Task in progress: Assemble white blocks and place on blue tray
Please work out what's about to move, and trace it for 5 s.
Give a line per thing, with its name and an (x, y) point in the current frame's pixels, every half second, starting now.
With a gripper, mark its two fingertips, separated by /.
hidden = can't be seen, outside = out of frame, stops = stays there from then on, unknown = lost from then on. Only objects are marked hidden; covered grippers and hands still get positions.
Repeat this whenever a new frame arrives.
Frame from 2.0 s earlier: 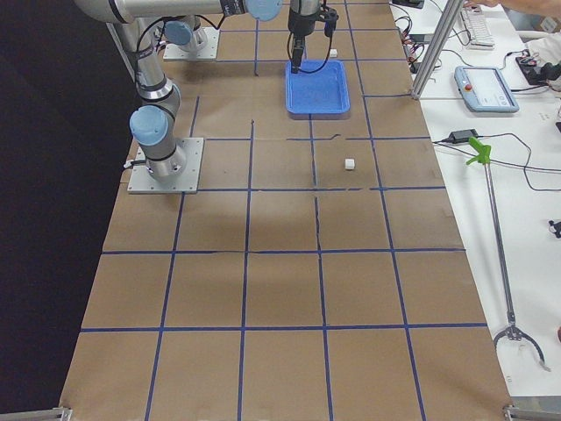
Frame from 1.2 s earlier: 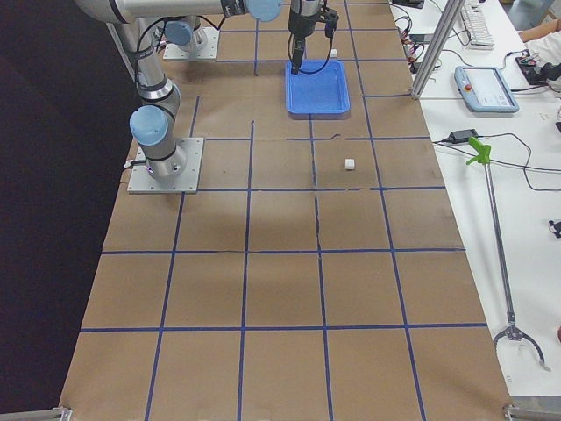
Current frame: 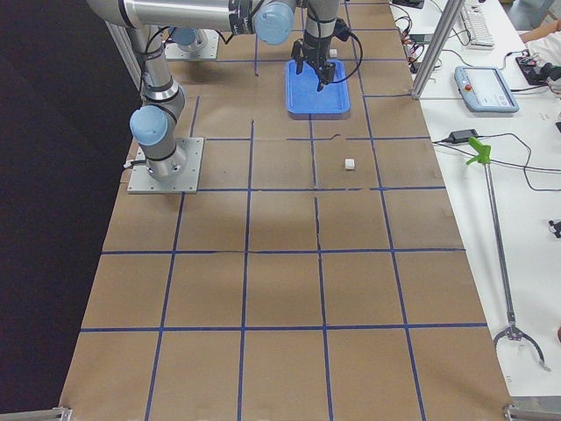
white block: (334, 54) hidden hidden hidden hidden (322, 54) (320, 62) (318, 75) (316, 82) (313, 85) (312, 86)
robot's left gripper: (321, 23)/(325, 33) (331, 36)/(334, 46) (332, 45)/(335, 54) (332, 50)/(333, 55) (332, 48)/(333, 52) (326, 46)/(325, 51) (319, 63)/(314, 67) (321, 75)/(314, 77) (319, 81)/(312, 82) (317, 84)/(309, 85) (316, 86)/(308, 86)
robot's right gripper: (300, 75)/(319, 90) (313, 99)/(340, 106) (337, 113)/(365, 114) (342, 119)/(369, 120) (343, 137)/(368, 138) (336, 153)/(359, 153) (334, 162)/(356, 162) (335, 166)/(358, 166) (339, 165)/(357, 166) (341, 163)/(357, 164) (344, 163)/(354, 163)

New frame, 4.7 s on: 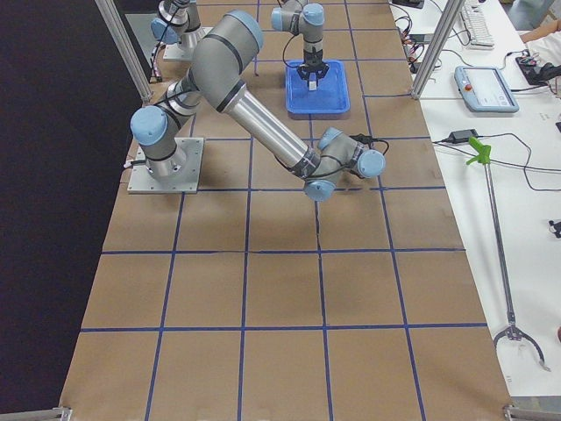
robot's left gripper: (316, 85)/(309, 86) (321, 84)/(305, 85) (320, 67)/(303, 68) (307, 25)/(289, 26) outside/(279, 3) outside outside stops
robot's right gripper: (342, 163)/(356, 163) (345, 163)/(354, 163) (351, 156)/(360, 156) (346, 134)/(355, 134) (334, 103)/(343, 103) (327, 83)/(335, 84) (315, 84)/(323, 84) (310, 89)/(318, 89) stops

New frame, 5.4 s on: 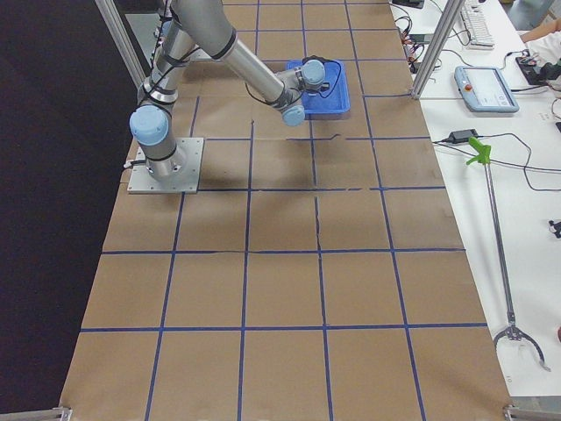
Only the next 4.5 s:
robot's right gripper: (308, 90)/(316, 91) (308, 90)/(316, 90) (307, 90)/(317, 90) (308, 90)/(318, 90) (306, 87)/(323, 90) (310, 83)/(328, 92) (313, 79)/(329, 92) (319, 78)/(330, 95) (311, 72)/(316, 90) (305, 61)/(308, 79)

